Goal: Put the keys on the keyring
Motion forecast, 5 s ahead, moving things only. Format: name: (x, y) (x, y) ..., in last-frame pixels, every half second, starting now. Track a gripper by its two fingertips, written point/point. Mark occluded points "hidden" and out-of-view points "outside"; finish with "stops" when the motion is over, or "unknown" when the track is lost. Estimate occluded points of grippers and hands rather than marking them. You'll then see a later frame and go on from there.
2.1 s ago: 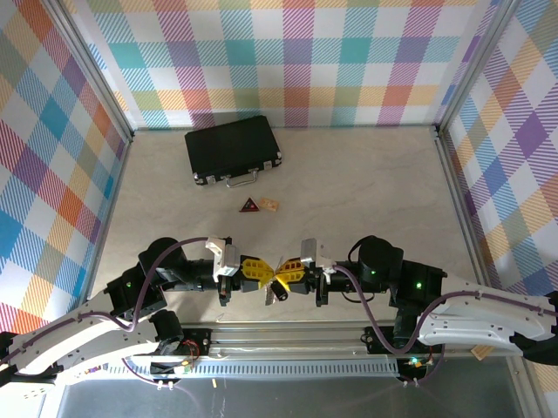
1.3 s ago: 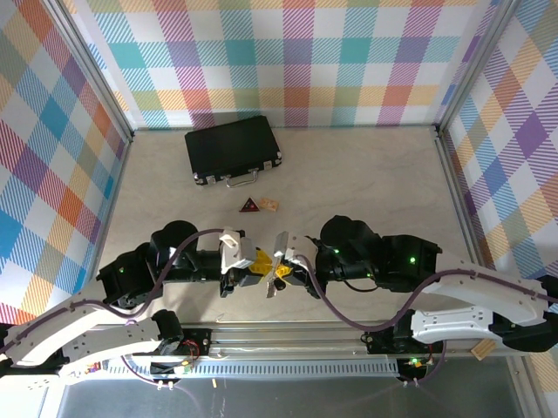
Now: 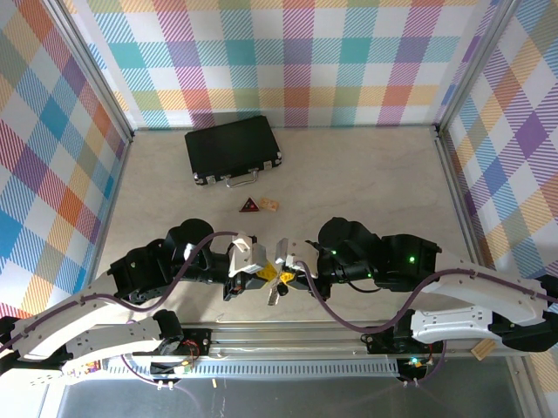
key with black tag: (282, 288) (282, 285) (279, 284) (280, 284) (280, 286) (278, 284) (277, 283) (276, 281) (273, 281) stops
robot's right gripper: (282, 278)/(283, 277) (283, 278)/(284, 268) (281, 276)/(281, 271) (280, 273)/(280, 272) (279, 275)/(279, 275) (284, 277)/(285, 268) (280, 279)/(281, 262) (280, 273)/(280, 267) (278, 271)/(279, 270) (277, 274)/(277, 274) (279, 279)/(279, 278)

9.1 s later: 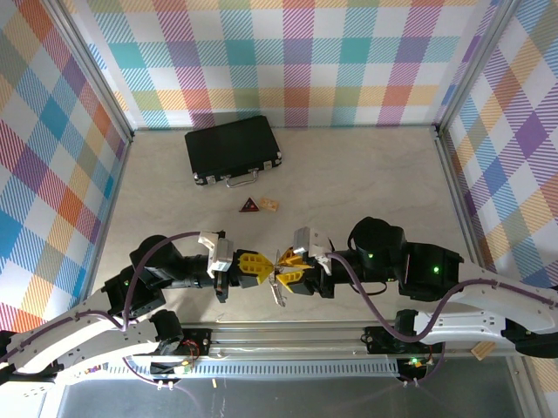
robot's right gripper: (278, 278)/(279, 265) (278, 272)/(278, 271) (276, 274)/(276, 273) (277, 274)/(277, 270) (279, 279)/(279, 272) (277, 276)/(277, 275) (273, 276)/(273, 275) (278, 282)/(278, 274) (276, 287)/(277, 276) (279, 283)/(280, 270) (278, 279)/(278, 271)

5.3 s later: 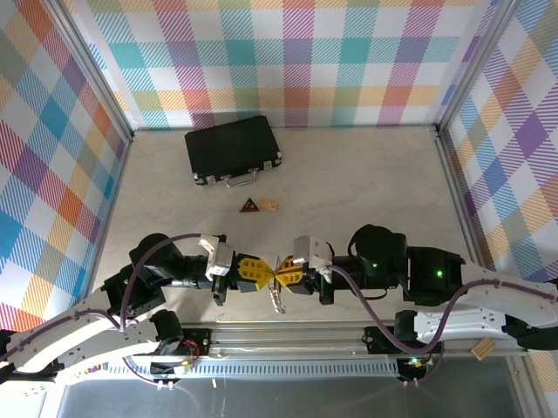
robot's right gripper: (277, 277)/(277, 272) (276, 275)/(276, 274) (278, 271)/(278, 270) (279, 273)/(279, 272) (277, 274)/(278, 263) (279, 272)/(279, 267) (278, 270)/(278, 269) (278, 270)/(278, 270) (282, 272)/(284, 262) (283, 279)/(284, 265) (289, 287)/(290, 272)

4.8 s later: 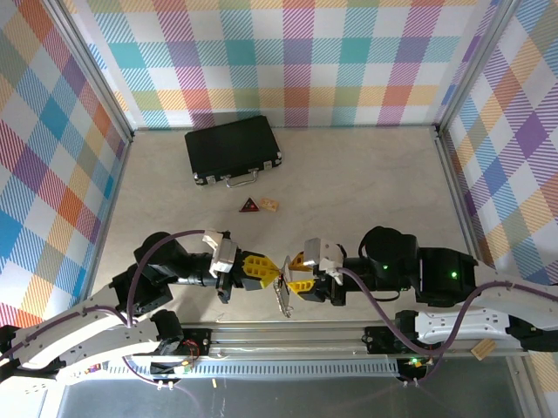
metal keyring holder with rings: (283, 288) (278, 285) (272, 283) (273, 279) (275, 277) (278, 279) (281, 280) (279, 281) (278, 272) (286, 247) (300, 217)
key with black tag: (284, 288) (280, 286) (276, 286) (280, 281) (279, 281) (280, 281) (281, 282) (279, 278) (281, 274) hidden hidden
robot's left gripper: (278, 272)/(278, 273) (274, 272)/(274, 272) (274, 272)/(274, 272) (273, 273)/(272, 273) (271, 273)/(271, 273) (276, 271)/(276, 271) (279, 271)/(279, 271) (276, 270)/(276, 270) (269, 245)/(278, 275) (251, 237)/(271, 268) (247, 234)/(271, 260)
robot's right gripper: (289, 284)/(290, 269) (287, 294)/(287, 278) (278, 298)/(278, 279) (275, 293)/(275, 281) (279, 283)/(279, 282) (284, 279)/(284, 278) (286, 276)/(287, 274) (290, 269)/(290, 268) (284, 256)/(285, 255) (299, 226)/(300, 225) (301, 211)/(301, 210)

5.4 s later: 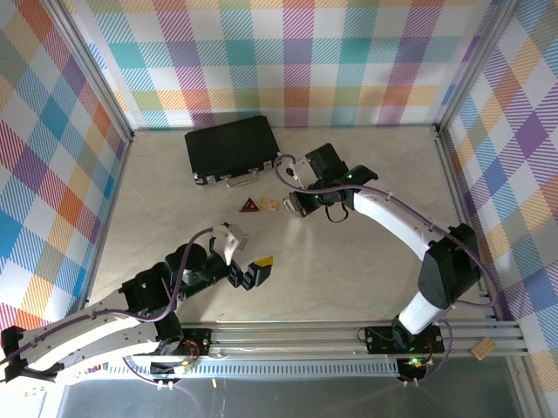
metal keyring holder with rings: (290, 206) (287, 217) (293, 234) (303, 248) (310, 258) (313, 262) (315, 265) stops
robot's left gripper: (246, 232)/(271, 257) (249, 233)/(274, 258) (253, 231)/(278, 256) (251, 227)/(276, 254) (249, 226)/(274, 253) (245, 225)/(271, 252) (245, 229)/(270, 256) (246, 229)/(271, 255) (247, 231)/(272, 257) (232, 226)/(263, 244) (207, 224)/(242, 232)
robot's right gripper: (293, 203)/(294, 203) (292, 215)/(293, 214) (306, 243)/(306, 243) (318, 268)/(319, 268) (324, 282)/(324, 282) (328, 290)/(329, 290) (331, 294)/(332, 294) (333, 293)/(334, 294) (332, 291)/(338, 291) (334, 278)/(348, 278) (336, 254)/(361, 250)

